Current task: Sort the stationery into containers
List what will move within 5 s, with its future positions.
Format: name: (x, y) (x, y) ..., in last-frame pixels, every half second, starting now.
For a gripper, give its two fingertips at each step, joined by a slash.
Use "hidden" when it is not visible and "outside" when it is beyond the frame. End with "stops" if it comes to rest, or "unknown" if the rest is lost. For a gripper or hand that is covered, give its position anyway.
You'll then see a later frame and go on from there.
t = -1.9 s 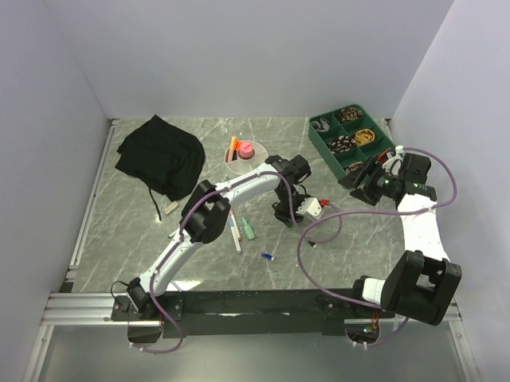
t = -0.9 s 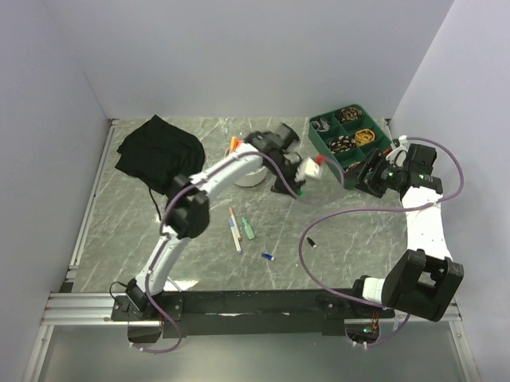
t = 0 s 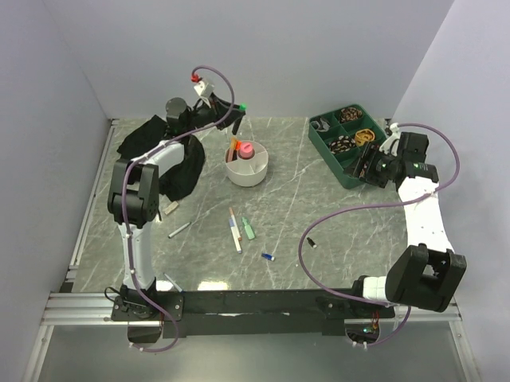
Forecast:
black highlighter with green cap: (238, 120) (237, 133) (236, 143) (234, 153) (234, 158) stops
robot's left gripper: (244, 110)/(246, 112) (242, 124)/(244, 127) (241, 133)/(243, 135) (237, 147)/(239, 149) (234, 142)/(239, 148) (236, 150)/(236, 150) (222, 164)/(229, 165) (213, 208)/(227, 205) (220, 225)/(229, 224) (224, 228)/(234, 226) (224, 227)/(234, 226)
robot's right gripper: (345, 171)/(360, 178) (340, 171)/(357, 176) (332, 172)/(349, 176) (331, 173)/(348, 177) (328, 172)/(344, 175) (324, 174)/(340, 178) (326, 172)/(342, 176) (323, 180)/(339, 185) (322, 184)/(337, 191) (323, 188)/(338, 195) (325, 188)/(340, 195)

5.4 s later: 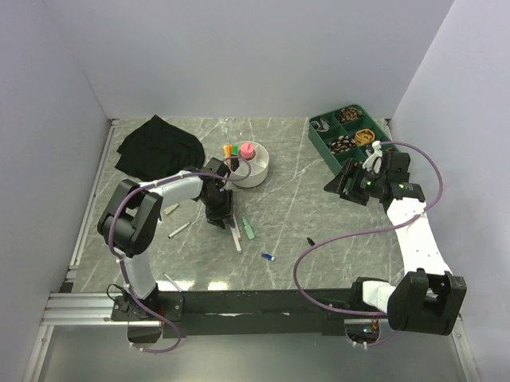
white marker with blue cap: (235, 236) (234, 236) (234, 226) (233, 211) (233, 193) (238, 164) (238, 162) (238, 169) stops
robot's left gripper: (223, 227)/(233, 226) (223, 229)/(233, 228) (223, 230)/(231, 230) (227, 228)/(227, 228) (240, 169)/(240, 169) (242, 157)/(242, 157) (244, 150)/(245, 150) (235, 152)/(245, 157) (217, 170)/(227, 170) (214, 209)/(223, 208) (227, 212)/(236, 211)
robot's right gripper: (326, 188)/(340, 195) (327, 188)/(342, 195) (331, 187)/(345, 195) (332, 186)/(347, 195) (335, 174)/(349, 181) (336, 173)/(351, 179) (337, 178)/(352, 184) (337, 182)/(352, 188) (336, 181)/(351, 188) (333, 181)/(347, 188) (331, 183)/(345, 190)

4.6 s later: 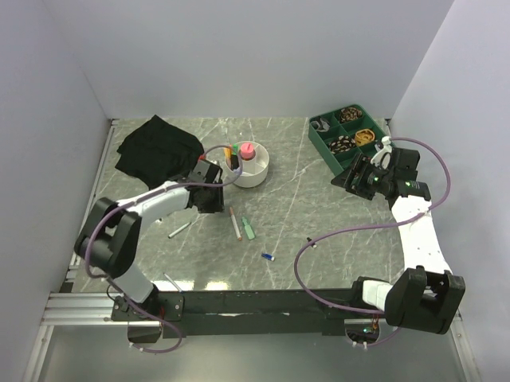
black highlighter with green cap: (234, 158) (234, 158) (234, 158) hidden hidden hidden hidden hidden (247, 148) stops
white marker with blue cap: (237, 172) (237, 172) hidden hidden (237, 172) (237, 172) hidden hidden hidden (233, 159) (232, 159)
white marker with peach cap: (235, 224) (235, 224) (232, 224) (232, 214) (239, 176) (244, 158) (242, 162) (241, 166) hidden (236, 162) (235, 161)
orange highlighter: (229, 155) (229, 155) (229, 155) hidden hidden hidden hidden hidden (246, 142) (252, 144) (253, 144)
robot's left gripper: (215, 211)/(224, 210) (227, 212)/(236, 212) (231, 210)/(235, 210) (235, 207)/(235, 207) (253, 148)/(253, 148) (253, 136)/(253, 136) (254, 140)/(254, 140) (251, 150)/(251, 150) (242, 150)/(246, 152) (213, 147)/(230, 150) (223, 200)/(242, 205)

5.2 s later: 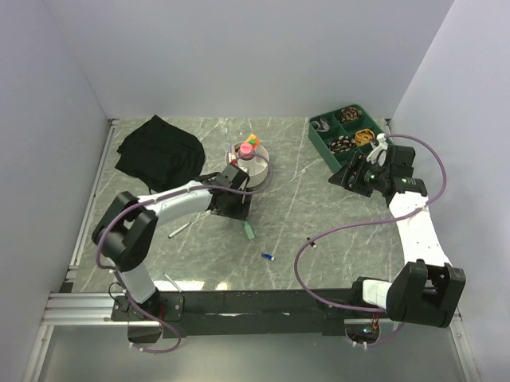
pale green highlighter: (248, 228) (247, 228) (246, 228) (267, 167) (252, 139) (253, 138) hidden hidden hidden hidden (240, 169)
orange highlighter: (253, 144) (253, 144) (253, 144) hidden (253, 144) (253, 144) (253, 144) (254, 145) (258, 146) (262, 147) (263, 150)
robot's left gripper: (227, 214)/(245, 218) (237, 222)/(254, 226) (249, 225)/(249, 226) (265, 175)/(267, 177) (247, 138)/(250, 139) (252, 148)/(255, 150) (252, 153)/(254, 155) (251, 159)/(253, 160) (248, 160)/(254, 163) (242, 158)/(252, 165) (226, 162)/(238, 172)
robot's right gripper: (330, 180)/(345, 186) (328, 181)/(342, 187) (326, 187)/(340, 191) (331, 180)/(346, 181) (344, 178)/(360, 182) (348, 180)/(365, 184) (348, 183)/(365, 187) (347, 187)/(364, 192) (346, 191)/(363, 195) (345, 193)/(362, 197) (339, 203)/(355, 208)

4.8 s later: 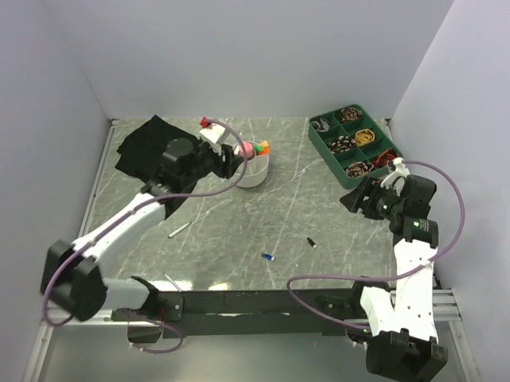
robot's left gripper: (233, 148)/(245, 157) (223, 176)/(235, 187) (222, 182)/(234, 193) (209, 188)/(225, 198) (208, 211)/(214, 227) (216, 187)/(226, 199) (168, 178)/(180, 188) (154, 192)/(165, 199) (161, 204)/(171, 212) (163, 205)/(173, 212) (172, 209)/(176, 212)
robot's right gripper: (342, 198)/(358, 203) (336, 209)/(352, 214) (337, 208)/(353, 212) (337, 206)/(352, 211) (337, 205)/(353, 210) (340, 198)/(356, 203) (338, 201)/(354, 206) (338, 199)/(353, 205) (339, 195)/(354, 201) stops

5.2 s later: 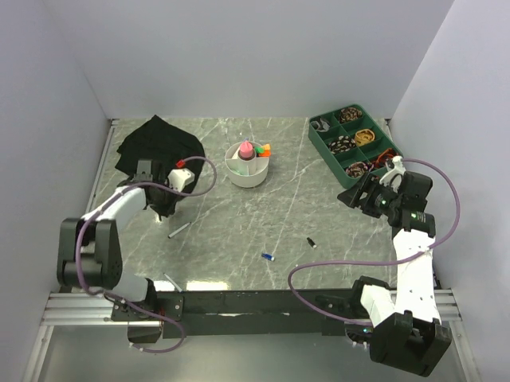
beige eraser: hidden (222, 170) (235, 164) (239, 165) (236, 167) stops
robot's left gripper: (172, 211)/(173, 211) (222, 172)/(222, 172) (240, 160)/(240, 160) (243, 162)/(243, 162) (239, 162)/(244, 169) (209, 161)/(217, 173) (172, 222)/(177, 233) (172, 221)/(177, 231) (176, 226)/(181, 234) (176, 228)/(177, 230) (190, 212)/(190, 212)
robot's right gripper: (339, 195)/(354, 202) (339, 196)/(354, 203) (345, 197)/(360, 204) (345, 198)/(360, 206) (346, 197)/(361, 205) (344, 199)/(359, 205) (339, 190)/(355, 194) (341, 186)/(357, 189) (341, 187)/(358, 189) (341, 187)/(358, 190) (337, 185)/(352, 189)

